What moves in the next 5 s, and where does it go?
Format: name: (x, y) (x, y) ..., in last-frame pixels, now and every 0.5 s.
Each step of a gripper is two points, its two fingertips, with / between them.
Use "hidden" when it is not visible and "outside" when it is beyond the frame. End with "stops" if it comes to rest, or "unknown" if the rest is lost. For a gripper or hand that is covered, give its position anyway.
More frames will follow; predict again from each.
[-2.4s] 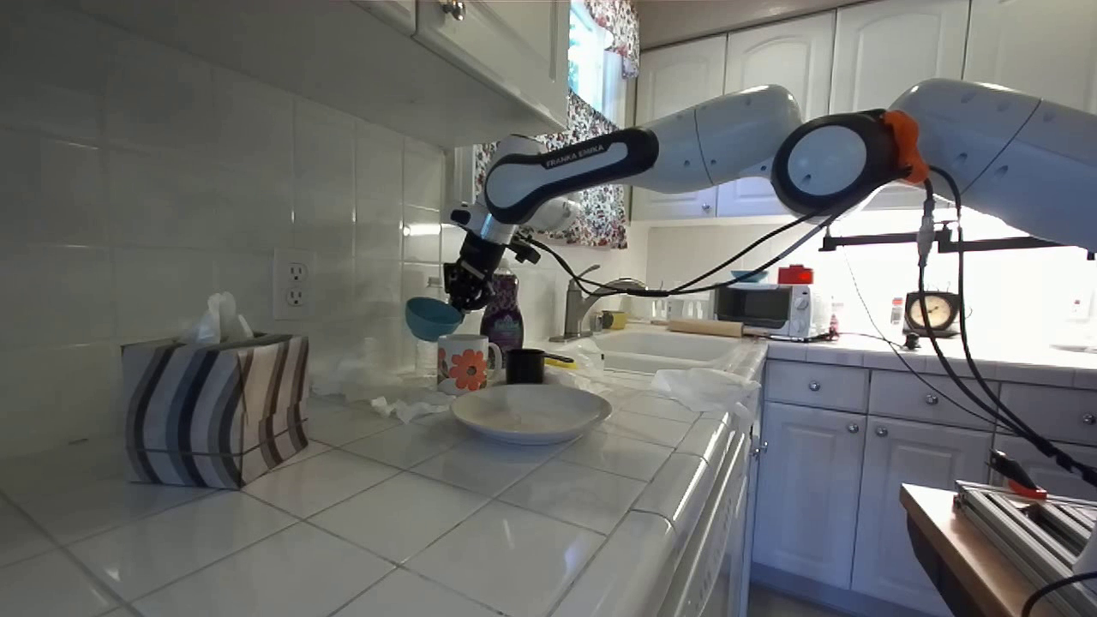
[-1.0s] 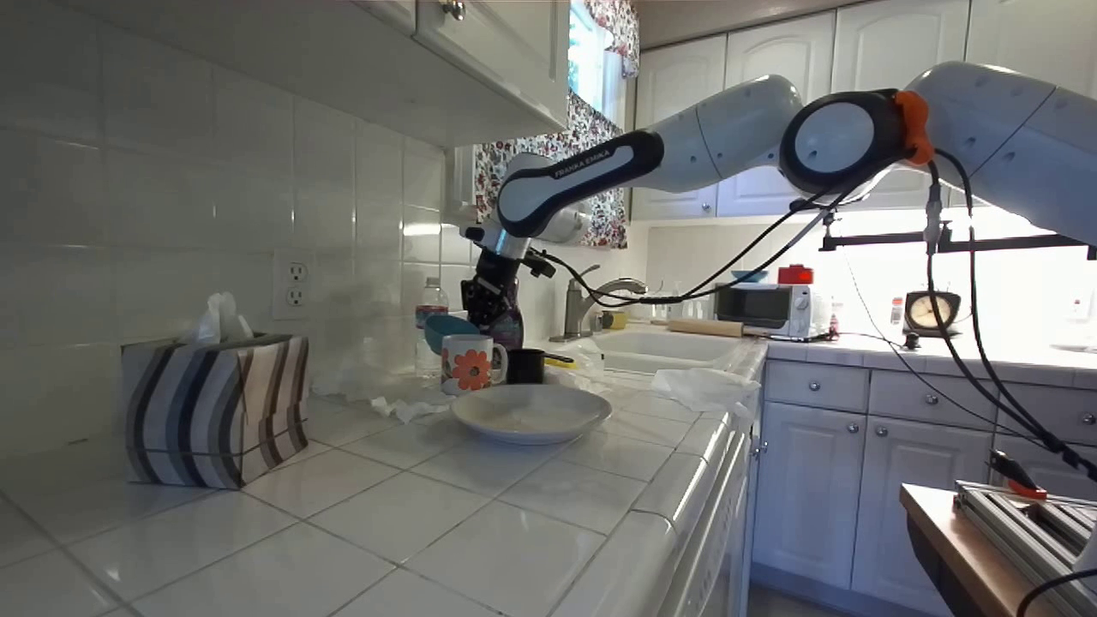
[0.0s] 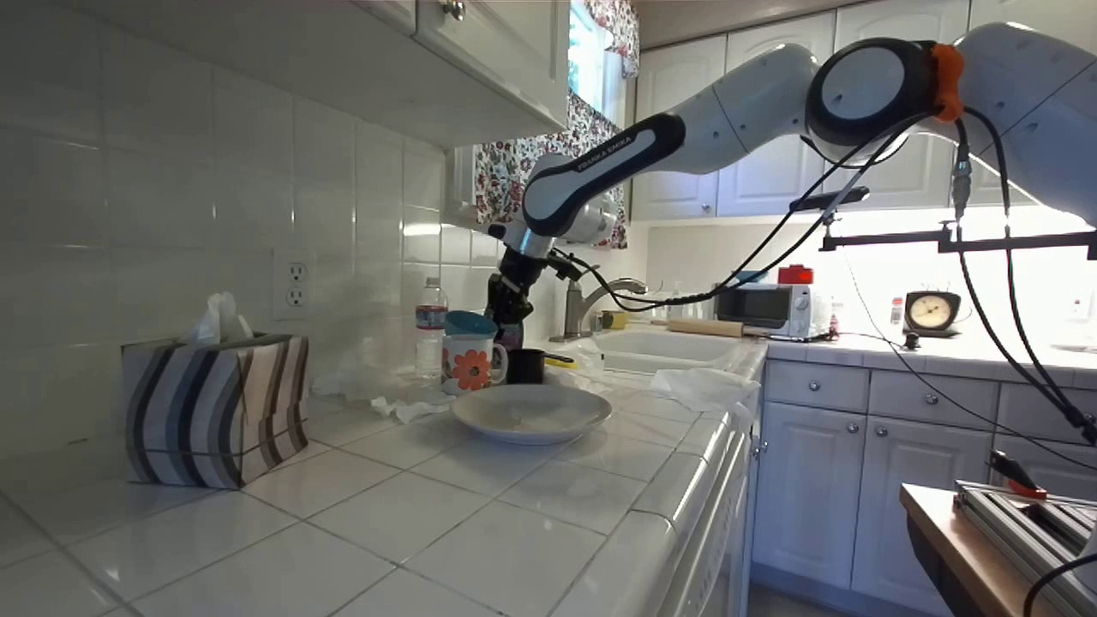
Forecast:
teal bowl: (470, 331) (473, 321) (473, 315) (471, 312) (467, 311) (462, 310) (457, 308) stops
gripper: (493, 335)/(496, 338) (496, 326)/(499, 329) (495, 319)/(498, 323) (493, 315)/(496, 319) (490, 316)/(493, 320) (485, 315)/(488, 319) (480, 313)/(483, 317) (475, 310)/(478, 314) stops

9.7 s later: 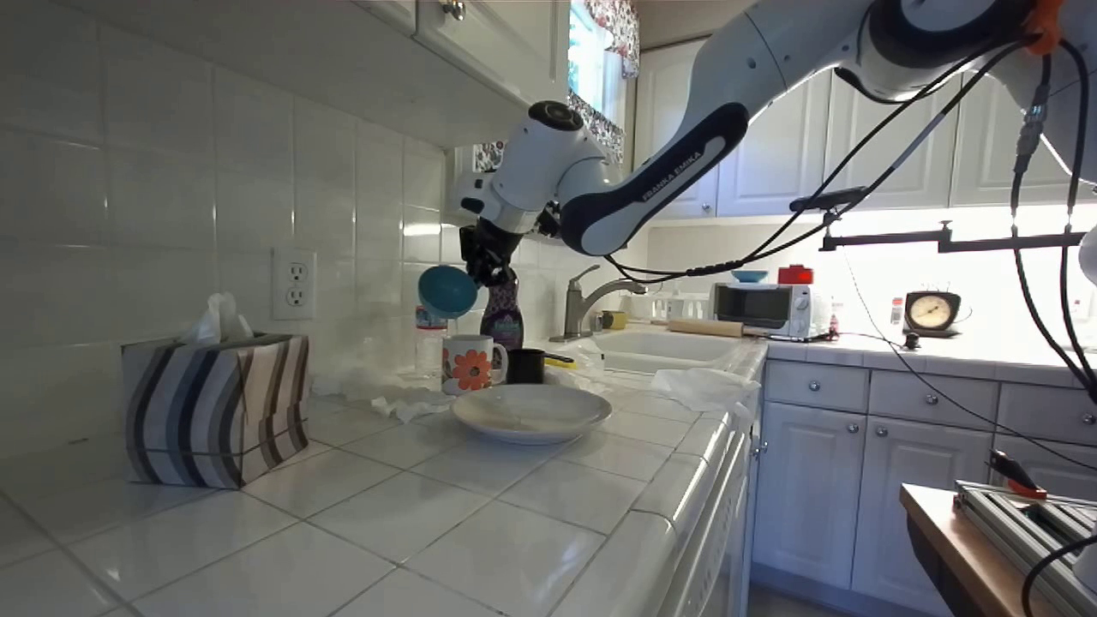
teal bowl: (447, 291) (452, 293) (456, 295) (461, 298) (466, 295) (468, 293) (470, 292) stops
gripper: (467, 283)/(471, 288) (470, 285)/(474, 290) (475, 286)/(480, 291) (481, 288)/(485, 293) (484, 283)/(489, 288) (487, 279)/(491, 284) (489, 278)/(493, 283) (489, 275)/(494, 280) (491, 274)/(496, 278) stops

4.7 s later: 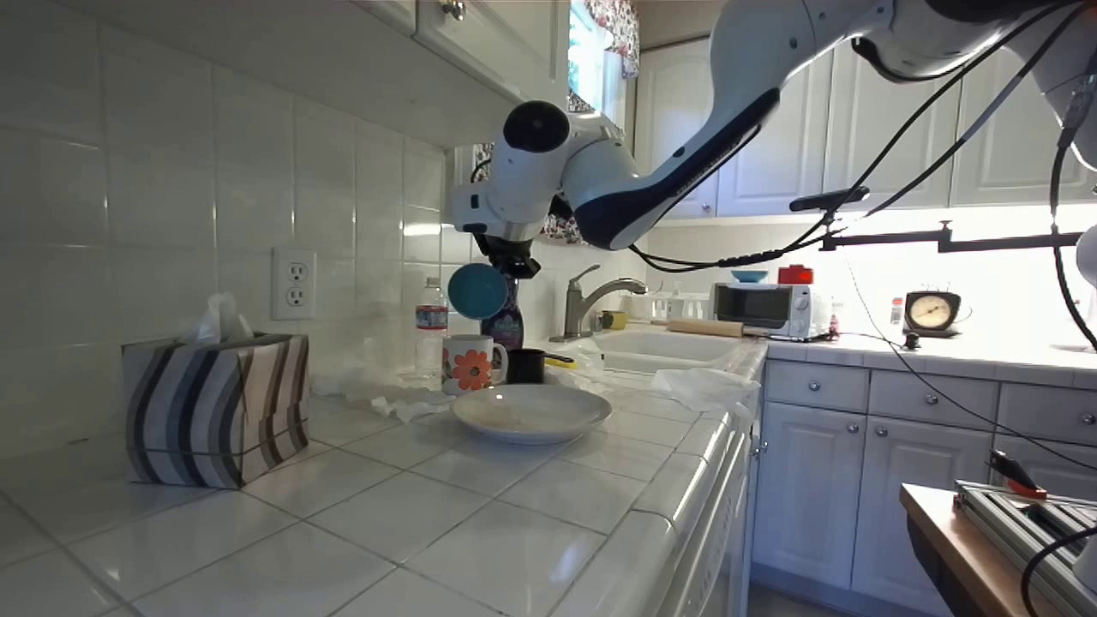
teal bowl: (477, 291) (478, 290) (472, 288) (467, 285) (463, 283) (464, 282) (466, 281) (468, 281) (468, 280) (464, 275) (458, 272)
gripper: (494, 270)/(500, 274) (494, 267)/(499, 271) (488, 263)/(493, 267) (480, 261)/(486, 265) (476, 257)/(482, 261) (478, 254)/(484, 258) (478, 253)/(485, 256) (479, 251)/(485, 255) (477, 248)/(483, 251) (471, 241)/(478, 243) (464, 237)/(471, 239)

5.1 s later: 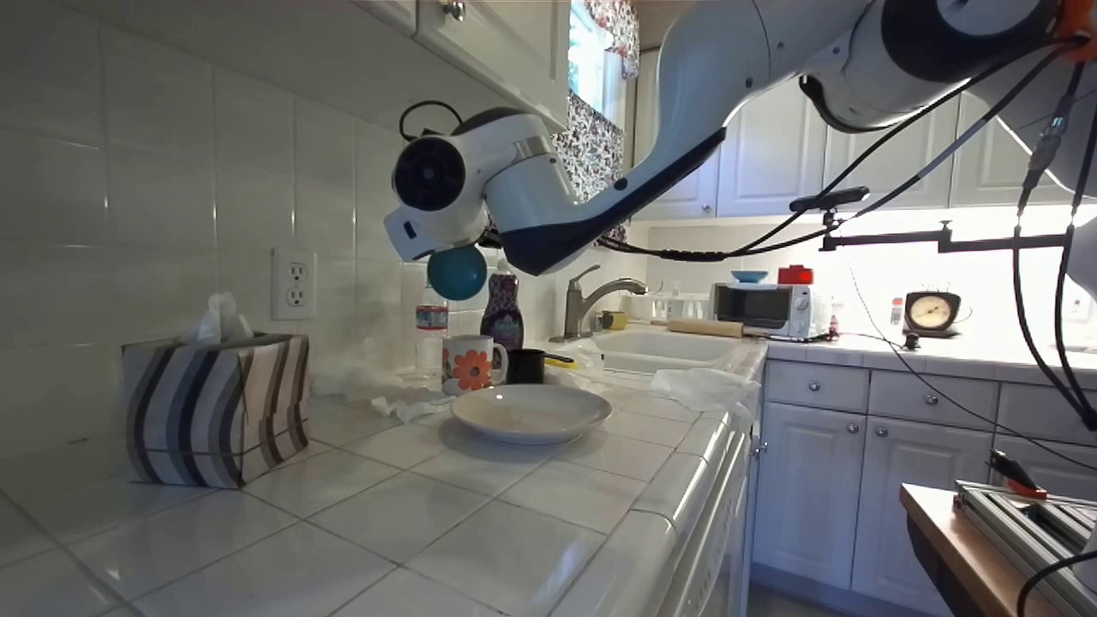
teal bowl: (456, 271) (455, 270) (455, 269) (466, 273) (467, 282) (457, 280) (463, 287) (490, 285) (529, 299) (571, 318) (590, 340)
gripper: (462, 235)/(469, 237) (458, 231)/(465, 234) (459, 231)/(466, 233) (479, 241)/(485, 245) (491, 256)/(496, 261) (482, 264)/(485, 270) (493, 281)/(496, 287) (519, 281)/(520, 287) (562, 296)/(563, 302) (601, 325)/(601, 331) (627, 347)/(627, 352)

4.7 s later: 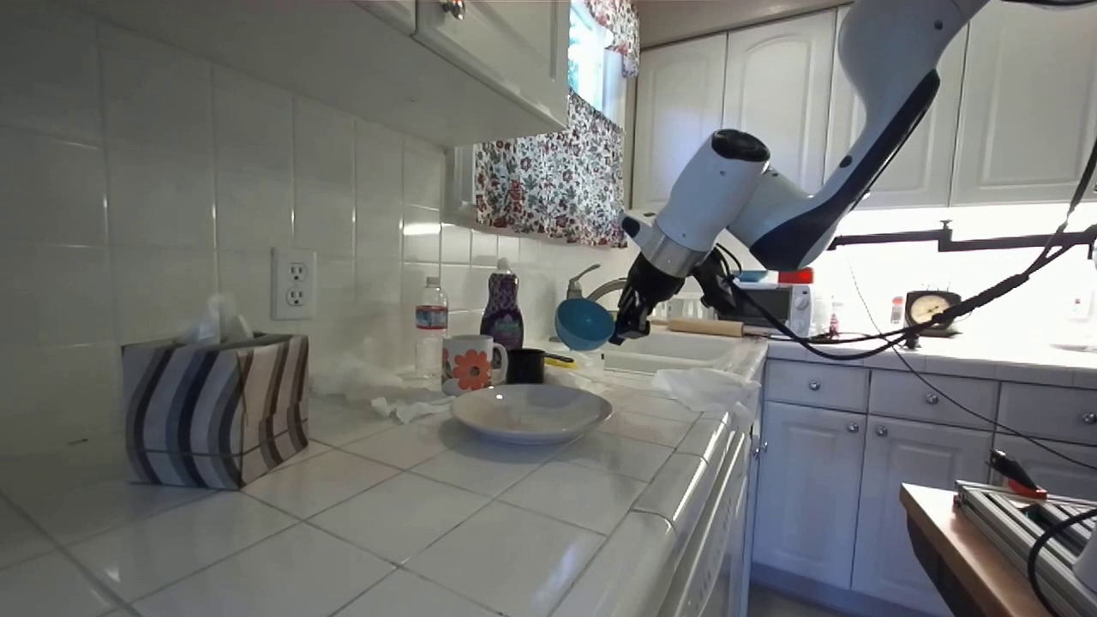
teal bowl: (584, 324) (593, 348) (602, 372) (600, 339) (597, 297) (599, 274) (597, 284) (577, 309) (560, 333) (557, 354) (568, 368)
gripper: (613, 338)/(613, 343) (629, 348)/(629, 352) (630, 392)/(631, 397) (622, 386)/(625, 390) (610, 326)/(613, 329) (627, 269)/(631, 271) (627, 284)/(632, 285) (606, 311)/(611, 313) (582, 337)/(587, 339) (582, 358)/(587, 361) (593, 369)/(598, 371)

